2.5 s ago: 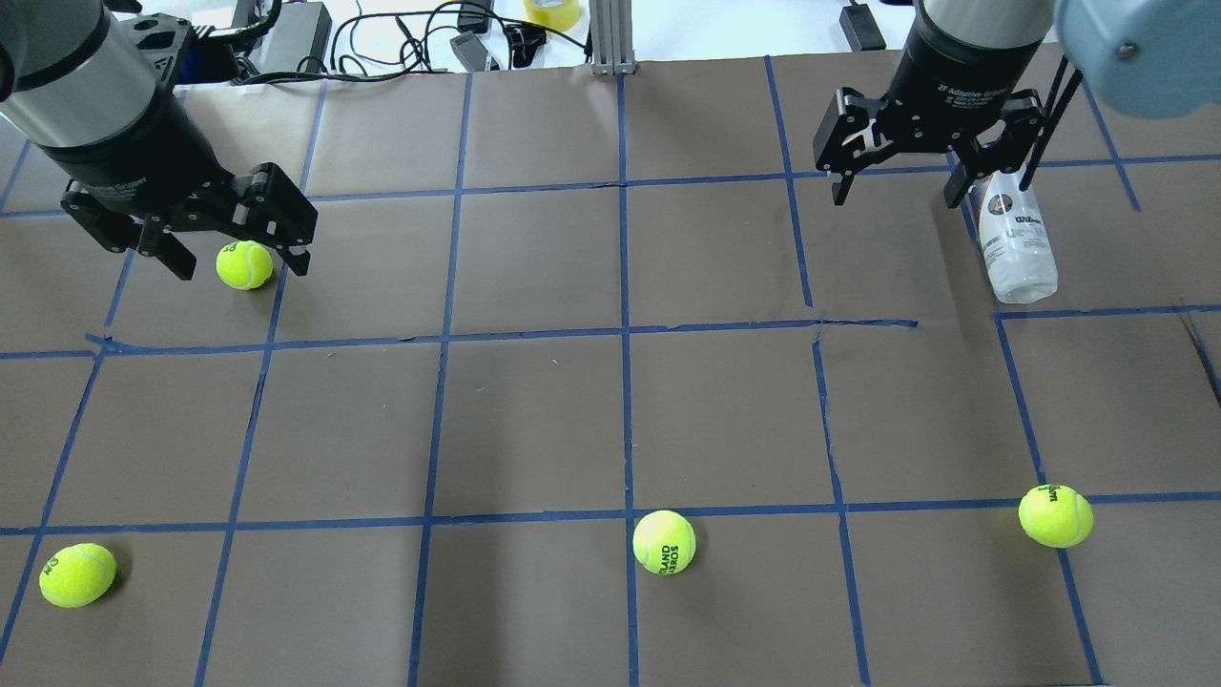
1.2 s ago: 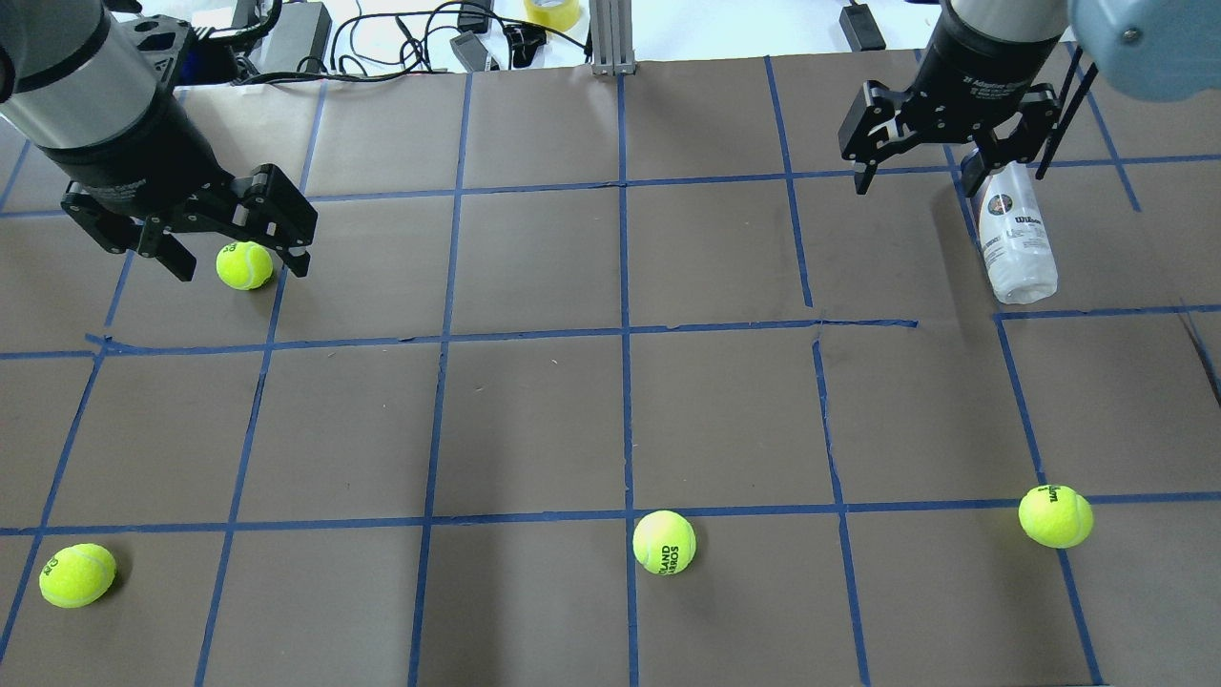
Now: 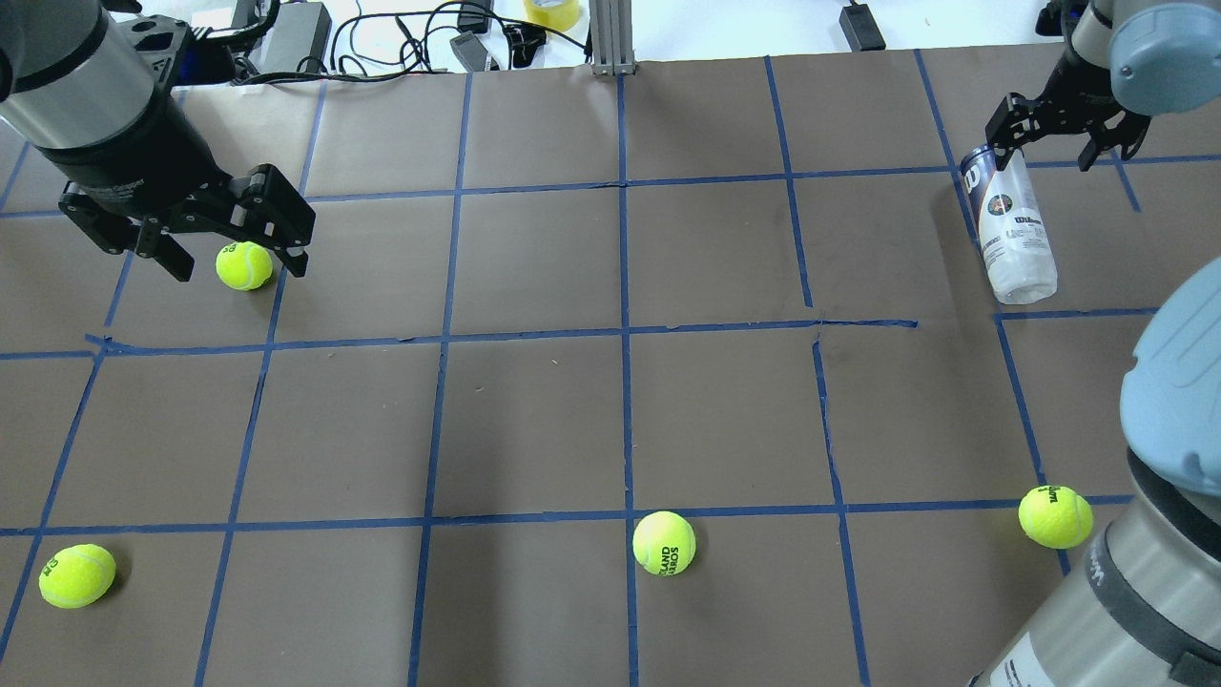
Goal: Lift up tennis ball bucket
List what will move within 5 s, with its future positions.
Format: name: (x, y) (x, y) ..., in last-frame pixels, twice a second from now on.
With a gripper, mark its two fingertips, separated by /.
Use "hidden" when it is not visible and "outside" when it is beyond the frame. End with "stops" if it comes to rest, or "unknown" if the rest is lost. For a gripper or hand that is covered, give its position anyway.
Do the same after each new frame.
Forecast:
white and blue tennis ball can: (1007, 223) (1007, 223) (1007, 223) (1007, 223) (1007, 223) (1008, 223) (1009, 222) (1008, 217) (991, 186) (908, 156) (854, 147)
robot's right gripper: (1002, 163)/(1080, 163) (987, 180)/(1058, 182) (973, 208)/(1040, 207) (969, 224)/(1034, 222) (972, 226)/(1036, 224) (971, 228)/(1034, 226) (973, 231)/(1027, 228) (971, 221)/(1024, 218) (961, 198)/(1013, 193) (880, 168)/(932, 155) (789, 171)/(832, 143)

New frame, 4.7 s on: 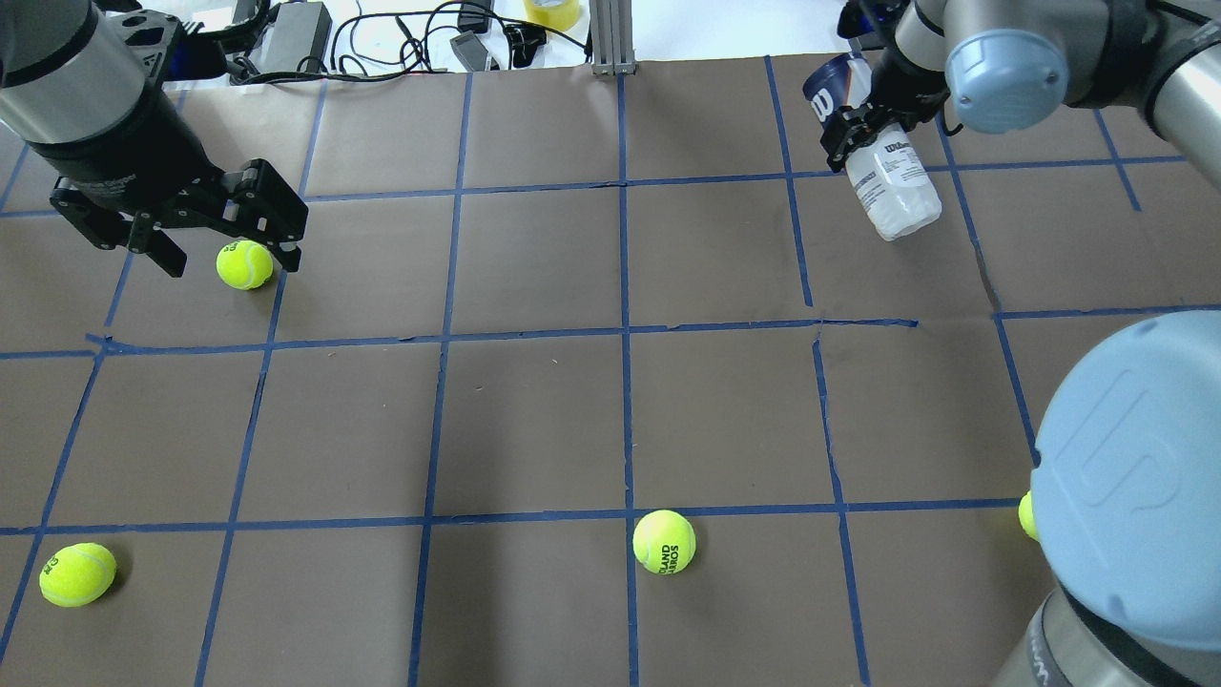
white and blue tennis ball can: (872, 147) (820, 148) (703, 188) (628, 241) (610, 292) (605, 313) (605, 310) (609, 298) (612, 285) (613, 284) (616, 275)
robot's left gripper: (188, 270)/(293, 265) (153, 253)/(259, 245) (92, 242)/(195, 235) (65, 237)/(168, 229) (64, 238)/(168, 230) (66, 239)/(170, 230) (71, 240)/(174, 232) (145, 233)/(232, 218) (209, 226)/(285, 208) (324, 199)/(387, 181) (431, 206)/(485, 188)
robot's right gripper: (842, 166)/(891, 148) (756, 176)/(795, 143) (664, 209)/(690, 160) (597, 246)/(607, 190) (586, 254)/(596, 190) (638, 237)/(653, 171) (710, 172)/(742, 107) (762, 151)/(823, 102) (856, 153)/(943, 134) (919, 168)/(1019, 177) (916, 144)/(1023, 169)

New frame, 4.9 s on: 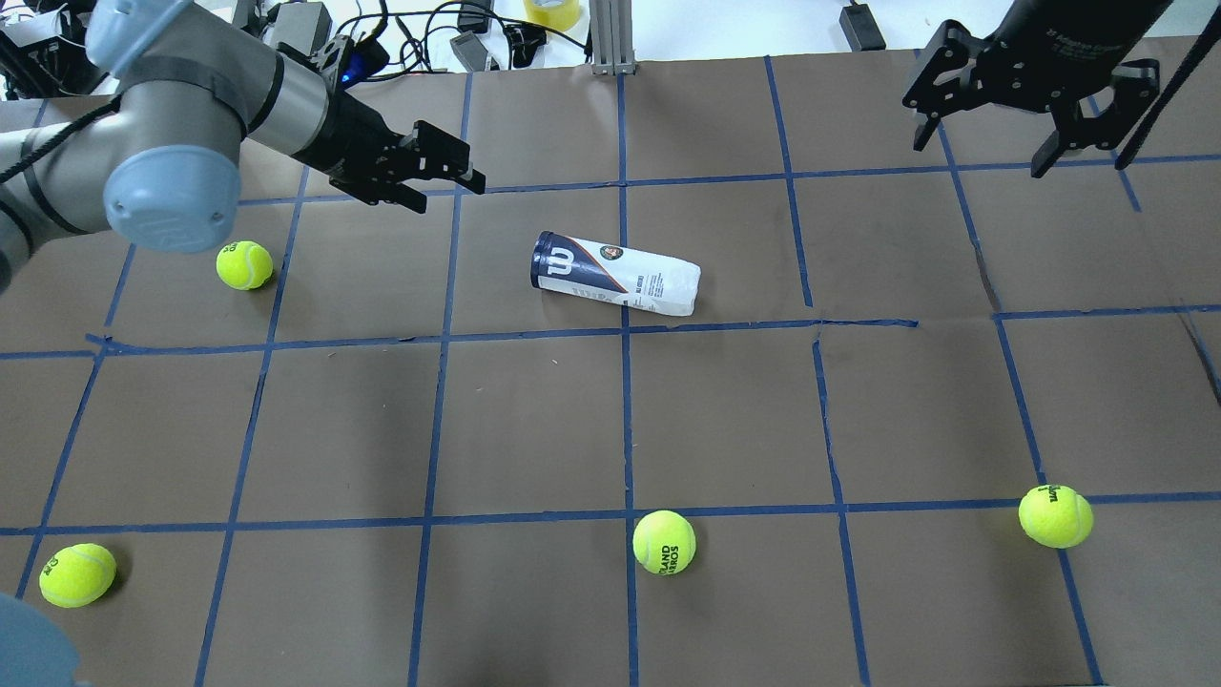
white and blue tennis ball can: (616, 275) (616, 275) (616, 275) (619, 275) (630, 277) (603, 239) (572, 196) (538, 160) (507, 172) (507, 193) (504, 195)
robot's left gripper: (423, 204)/(478, 186) (492, 233)/(539, 215) (523, 250)/(564, 230) (539, 255)/(578, 237) (564, 255)/(595, 241) (571, 225)/(576, 222) (552, 136)/(552, 136) (521, 118)/(521, 118) (521, 133)/(521, 133) (524, 153)/(524, 153) (505, 156)/(557, 152)
robot's right gripper: (923, 145)/(1030, 168) (852, 161)/(957, 189) (822, 183)/(926, 209) (820, 188)/(923, 213) (824, 175)/(927, 199) stops

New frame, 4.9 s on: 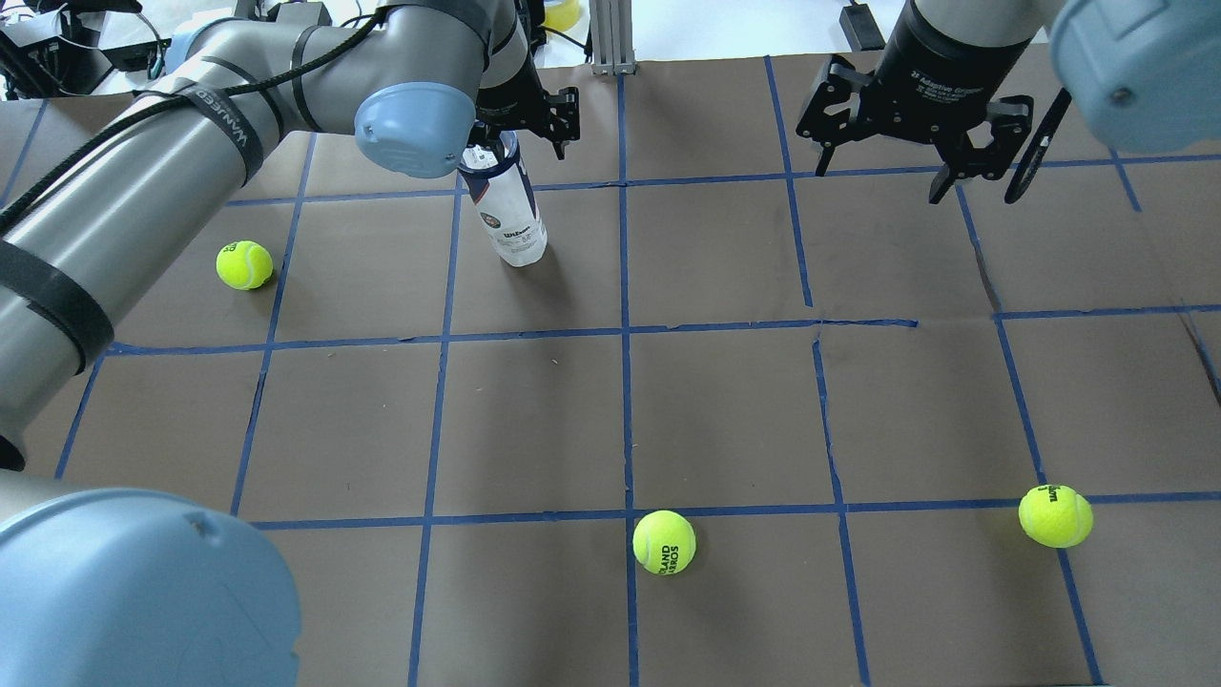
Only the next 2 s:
robot's left gripper: (510, 157)/(551, 154) (485, 147)/(561, 139) (420, 127)/(503, 123) (313, 167)/(403, 167) (254, 202)/(348, 201)
robot's right gripper: (826, 169)/(929, 194) (826, 168)/(928, 193) (826, 168)/(929, 193) (832, 170)/(936, 186) (841, 173)/(948, 173)

